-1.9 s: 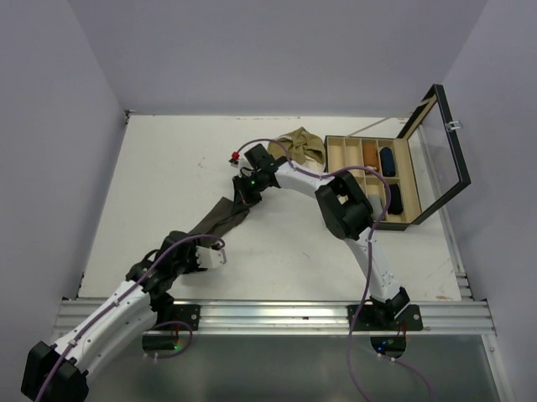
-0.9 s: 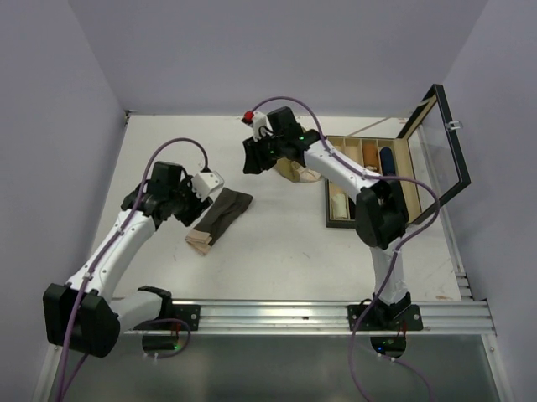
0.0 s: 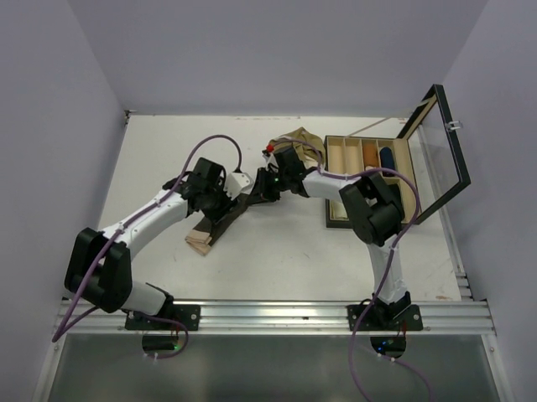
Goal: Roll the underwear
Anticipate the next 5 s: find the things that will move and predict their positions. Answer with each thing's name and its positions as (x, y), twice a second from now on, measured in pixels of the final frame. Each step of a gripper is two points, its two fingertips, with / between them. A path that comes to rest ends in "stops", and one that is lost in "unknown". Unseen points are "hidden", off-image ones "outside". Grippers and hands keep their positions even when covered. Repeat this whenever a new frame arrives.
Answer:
robot's left gripper: (216, 206)/(224, 217) (204, 223)/(212, 236) (203, 235)/(209, 247) (201, 234)/(207, 245) (203, 234)/(208, 242) (204, 238)/(204, 238) (205, 238)/(205, 238) (207, 246)/(207, 246) (209, 252)/(209, 252) (207, 253)/(207, 254) (196, 252)/(198, 265)
robot's right gripper: (247, 202)/(249, 202) (236, 220)/(239, 221) (223, 239)/(230, 244) (215, 239)/(221, 244) (212, 236)/(217, 241) (217, 238)/(221, 242) (213, 238)/(217, 241) (213, 239)/(215, 241) (213, 239)/(215, 241) (228, 233)/(232, 235) (256, 199)/(260, 200)

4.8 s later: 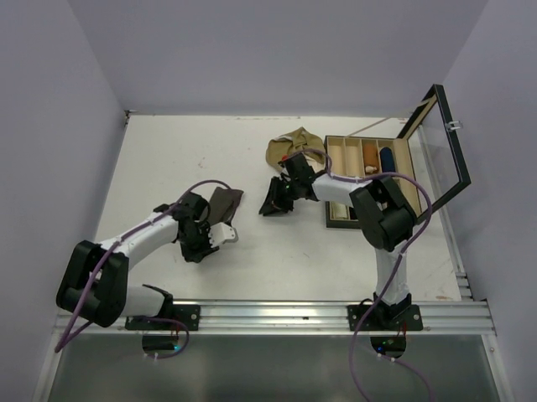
robot's left gripper: (198, 255)/(199, 261) (203, 224)/(207, 242) (203, 219)/(213, 234) (195, 213)/(211, 234) (192, 205)/(212, 224) (193, 203)/(214, 221) (194, 202)/(214, 220) (213, 192)/(220, 199) (223, 198)/(231, 207) (222, 197)/(229, 204) (226, 199)/(232, 205)
robot's right gripper: (259, 213)/(263, 214) (240, 169)/(248, 169) (228, 190)/(237, 191) (227, 192)/(238, 192) (223, 184)/(233, 184) (224, 192)/(234, 192) (225, 193)/(234, 193) (241, 183)/(243, 183) (241, 204)/(242, 205) stops

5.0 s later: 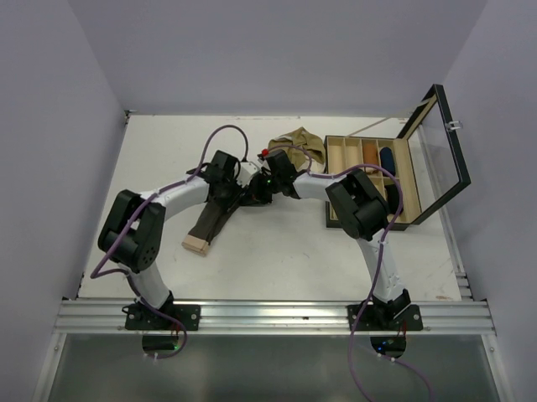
robot's left gripper: (226, 199)/(232, 206) (229, 203)/(230, 203) (232, 197)/(232, 197) (236, 206)/(236, 206) (232, 200)/(243, 211) (199, 162)/(220, 177) (179, 204)/(188, 210) (169, 205)/(179, 211) (169, 199)/(181, 207) (166, 196)/(183, 206) (165, 196)/(183, 208)
robot's right gripper: (240, 204)/(242, 204) (240, 204)/(242, 204) (240, 204)/(241, 204) (240, 204)/(241, 204) (244, 205)/(246, 206) (248, 184)/(252, 184) (201, 219)/(207, 220) (207, 233)/(212, 234) (211, 214)/(220, 214) (207, 230)/(218, 236) (201, 218)/(213, 221)

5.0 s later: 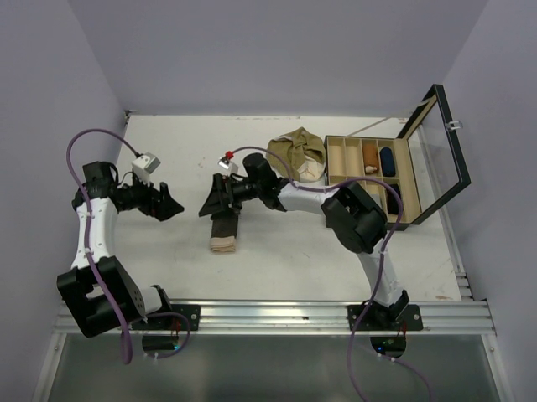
dark olive underwear with beige waistband: (224, 219) (224, 219) (224, 218) (224, 218) (224, 217) (225, 217) (225, 217) (226, 217) (227, 216) (227, 215) (227, 205)
robot's left gripper: (165, 196)/(183, 207) (163, 194)/(182, 205) (161, 193)/(181, 205) (159, 190)/(180, 202) (154, 174)/(177, 189) (168, 174)/(188, 197) (197, 223)/(201, 245) (209, 239)/(206, 256) (221, 240)/(215, 252) (220, 244)/(219, 245) (222, 233)/(222, 234)
robot's right gripper: (200, 214)/(211, 218) (204, 217)/(215, 222) (200, 194)/(211, 198) (204, 192)/(214, 196) (208, 186)/(217, 186) (214, 237)/(220, 239) (213, 234)/(218, 236) (217, 238)/(220, 240) (220, 236)/(222, 238) (220, 235)/(223, 237) (233, 205)/(241, 212)

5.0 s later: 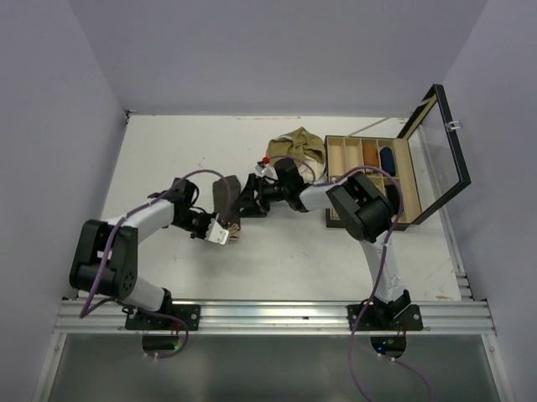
dark olive underwear with beige waistband: (227, 206) (217, 195) (215, 197) (219, 209) (216, 214) (216, 214) (216, 214) (217, 214) (222, 215) stops
robot's left gripper: (222, 234)/(222, 234) (221, 219)/(221, 219) (221, 217)/(221, 217) (231, 235)/(231, 235) (221, 236)/(221, 236) (221, 236)/(221, 236) (221, 236)/(221, 236) (210, 212)/(210, 217) (183, 206)/(187, 219) (216, 232)/(214, 250) (222, 227)/(220, 239)
robot's right gripper: (231, 208)/(239, 215) (245, 192)/(254, 190) (249, 206)/(255, 196) (257, 218)/(259, 203) (236, 247)/(232, 229) (230, 236)/(225, 217) (230, 236)/(227, 228) (231, 237)/(231, 235) stops

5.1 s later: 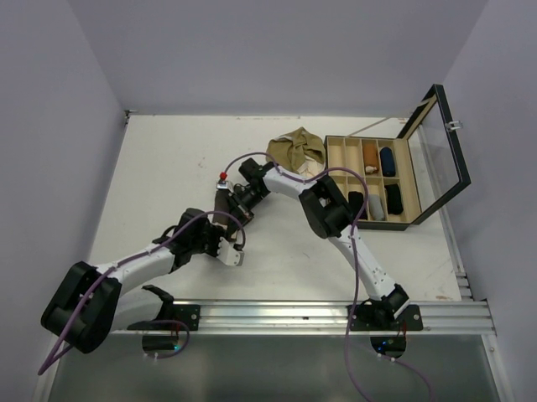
dark olive underwear with beige waistband: (227, 215) (229, 214) (233, 215) (234, 219) (235, 225) (235, 227) (239, 236) (242, 242) (243, 244) (244, 244) (248, 240)
robot's left gripper: (222, 228)/(220, 237) (222, 236)/(222, 237) (229, 237)/(229, 238) (232, 239)/(232, 239) (234, 245)/(234, 245) (233, 247)/(233, 247) (234, 231)/(233, 236) (200, 201)/(202, 214) (220, 233)/(219, 253) (239, 248)/(236, 266) (239, 256)/(239, 257)
robot's right gripper: (229, 237)/(229, 237) (232, 228)/(237, 228) (270, 188)/(279, 182) (270, 224)/(273, 209) (243, 256)/(240, 237) (238, 249)/(236, 240) (240, 248)/(239, 247) (250, 258)/(250, 257) (247, 256)/(247, 256) (244, 256)/(245, 256) (244, 253)/(245, 253)

